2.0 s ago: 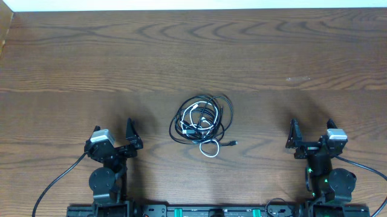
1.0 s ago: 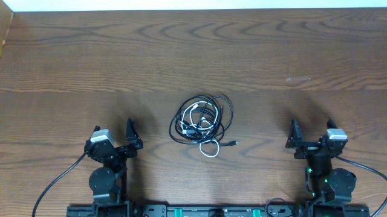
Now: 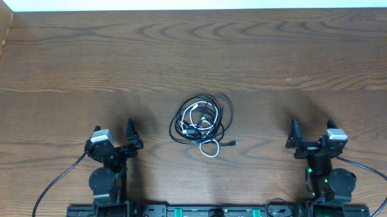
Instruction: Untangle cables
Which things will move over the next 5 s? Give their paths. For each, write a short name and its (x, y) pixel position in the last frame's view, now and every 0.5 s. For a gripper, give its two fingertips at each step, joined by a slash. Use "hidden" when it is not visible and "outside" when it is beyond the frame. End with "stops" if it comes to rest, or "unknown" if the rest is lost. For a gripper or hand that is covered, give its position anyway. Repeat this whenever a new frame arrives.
robot's left gripper: (102, 125)/(132, 119) (107, 128)/(136, 124) (107, 126)/(136, 121) (109, 124)/(138, 117) (111, 123)/(140, 117) (112, 121)/(141, 116) stops

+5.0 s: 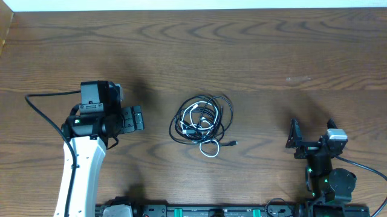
robot's left gripper: (114, 121)/(142, 117) (114, 121)/(142, 117) (114, 121)/(142, 117) (114, 121)/(142, 117) (116, 123)/(144, 119) (116, 123)/(144, 119) (115, 113)/(143, 110) (114, 107)/(142, 104) stops

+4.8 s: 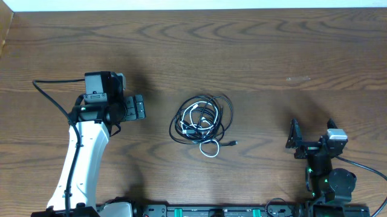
robot's left gripper: (116, 108)/(144, 105) (116, 109)/(144, 106) (116, 110)/(144, 107) (117, 112)/(144, 109) (117, 113)/(144, 109) (117, 113)/(144, 109) (117, 113)/(144, 111) (116, 109)/(144, 106) (112, 97)/(142, 95) (111, 93)/(140, 91) (111, 92)/(141, 91)

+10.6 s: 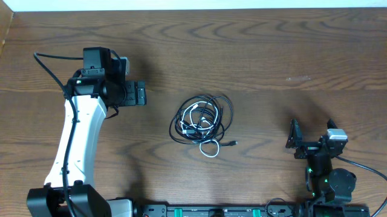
robot's left gripper: (118, 94)/(146, 94) (125, 92)/(153, 94) (138, 92)/(165, 97) (138, 92)/(165, 98) (138, 93)/(165, 99) (138, 93)/(165, 99) (138, 93)/(165, 99) (138, 93)/(165, 99) (138, 93)/(165, 99) (138, 94)/(165, 100) (138, 97)/(165, 102)

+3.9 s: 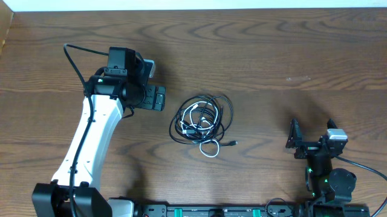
robot's left gripper: (138, 93)/(165, 99) (138, 94)/(165, 99) (138, 97)/(165, 102) (138, 97)/(165, 102) (138, 97)/(165, 103) (138, 100)/(165, 105) (137, 89)/(165, 95) (135, 80)/(163, 86) (135, 78)/(162, 82) (136, 82)/(162, 86) (136, 83)/(162, 87)

